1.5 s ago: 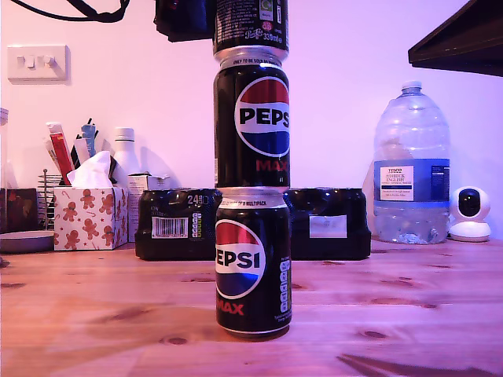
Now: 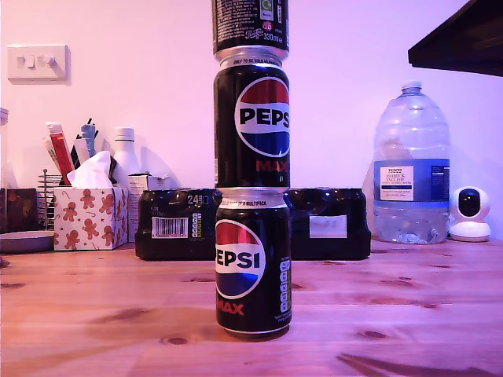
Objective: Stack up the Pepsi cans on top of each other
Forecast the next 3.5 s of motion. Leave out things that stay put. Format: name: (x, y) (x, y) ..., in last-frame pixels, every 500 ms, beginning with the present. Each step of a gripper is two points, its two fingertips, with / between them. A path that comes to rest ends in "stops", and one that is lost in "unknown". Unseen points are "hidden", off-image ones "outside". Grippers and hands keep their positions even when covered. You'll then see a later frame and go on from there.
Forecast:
right gripper: (409, 52)/(411, 64) (415, 44)/(418, 56) outside outside outside outside outside outside

